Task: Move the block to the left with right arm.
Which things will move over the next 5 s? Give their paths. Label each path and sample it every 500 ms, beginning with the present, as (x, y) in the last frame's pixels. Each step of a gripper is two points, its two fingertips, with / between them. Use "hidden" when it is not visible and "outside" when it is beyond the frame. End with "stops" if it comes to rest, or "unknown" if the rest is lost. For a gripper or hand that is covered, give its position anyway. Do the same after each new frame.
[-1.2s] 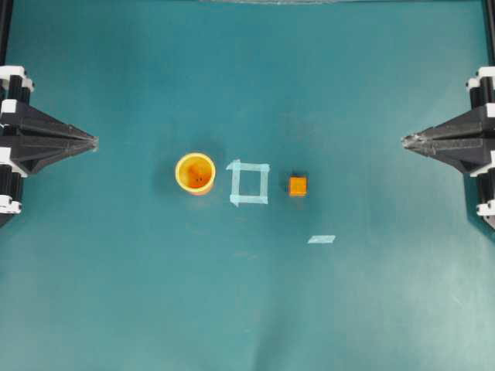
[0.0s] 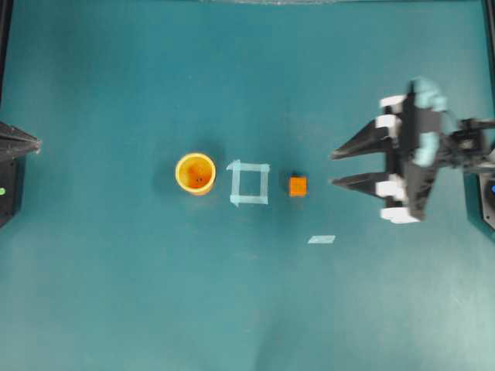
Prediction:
orange block: (298, 185) (297, 185) (297, 185) (280, 179) (222, 162) (150, 149) (121, 153) (107, 156) (103, 155) (99, 152) (99, 154)
left gripper: (41, 143)/(41, 148) (41, 143)/(41, 148) (41, 143)/(41, 148) (41, 143)/(41, 148) (41, 143)/(41, 148) (41, 143)/(41, 148) (42, 143)/(42, 148) (42, 144)/(42, 149) (32, 144)/(32, 148) (20, 143)/(20, 147) (15, 142)/(15, 147)
right gripper: (330, 156)/(330, 182) (317, 164)/(317, 187) (304, 171)/(303, 192) (281, 169)/(280, 189) (226, 152)/(224, 174) (155, 138)/(153, 162) (126, 142)/(123, 165) (111, 146)/(109, 169) (106, 143)/(104, 167) (103, 140)/(100, 164) (102, 142)/(99, 166)

